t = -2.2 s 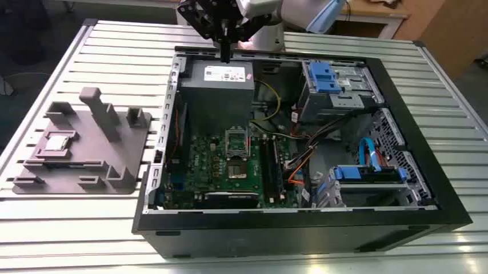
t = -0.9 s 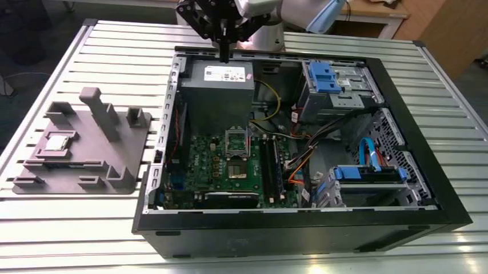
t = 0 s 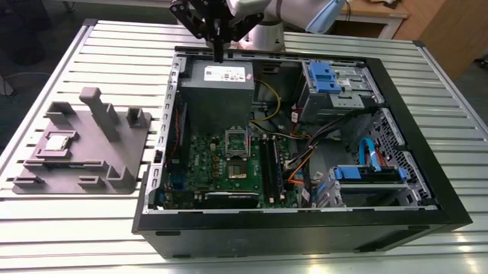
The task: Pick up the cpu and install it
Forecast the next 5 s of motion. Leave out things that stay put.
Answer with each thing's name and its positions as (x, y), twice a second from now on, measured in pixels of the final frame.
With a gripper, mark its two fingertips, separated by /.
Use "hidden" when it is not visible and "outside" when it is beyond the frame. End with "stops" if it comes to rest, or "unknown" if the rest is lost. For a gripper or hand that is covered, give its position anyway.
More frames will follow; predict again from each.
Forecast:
gripper: (219, 65)/(219, 65) (215, 65)/(215, 65) (212, 65)/(212, 65) (210, 65)/(210, 65) (207, 65)/(207, 65) (206, 65)/(206, 65) (205, 65)/(205, 65) (204, 65)/(204, 65) (202, 65)/(202, 65) stops

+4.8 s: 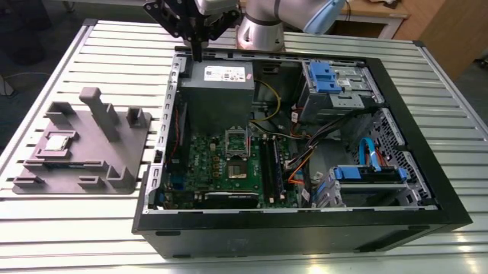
gripper: (199, 65)/(199, 65) (198, 65)/(197, 65) (196, 65)/(196, 64) (194, 64)/(194, 64) (192, 64)/(192, 64) (189, 64)/(189, 64) (186, 64)/(186, 64) (184, 64)/(184, 64) (181, 64)/(181, 64) (179, 64)/(178, 64) (176, 64)/(176, 64)

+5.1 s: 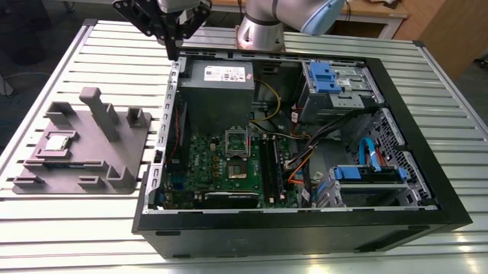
gripper: (175, 64)/(175, 64) (173, 64)/(173, 64) (170, 64)/(170, 64) (168, 64)/(168, 64) (165, 64)/(165, 64) (163, 64)/(163, 64) (160, 64)/(160, 64) (158, 64)/(158, 64) (155, 64)/(155, 64) (153, 64)/(153, 64) (150, 64)/(150, 64)

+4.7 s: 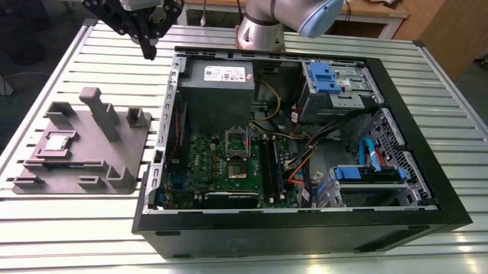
gripper: (152, 64)/(152, 64) (150, 64)/(149, 64) (147, 64)/(147, 64) (145, 64)/(144, 64) (141, 64)/(141, 63) (135, 63)/(134, 63) (128, 63)/(128, 63) (122, 63)/(122, 63) (117, 63)/(116, 63) (111, 63)/(111, 63) (105, 63)/(105, 63)

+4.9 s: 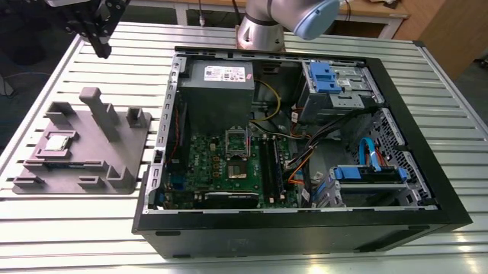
gripper: (106, 63)/(106, 63) (100, 63)/(100, 63) (95, 63)/(94, 63) (90, 64)/(90, 64) (86, 65)/(86, 65) (82, 66)/(82, 66) (79, 67)/(79, 67) (76, 69)/(76, 69) (74, 71)/(74, 71) (73, 72)/(73, 72) (71, 73)/(71, 73)

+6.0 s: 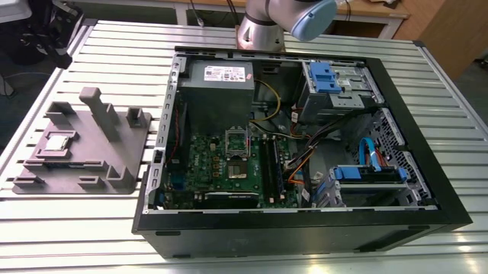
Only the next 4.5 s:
gripper: (68, 75)/(67, 75) (68, 75)/(67, 75) (68, 77)/(68, 77) (65, 77)/(65, 77) (65, 77)/(65, 77) (65, 77)/(64, 77) (60, 78)/(60, 78) (55, 79)/(55, 79) (50, 81)/(50, 81) (46, 81)/(46, 81)

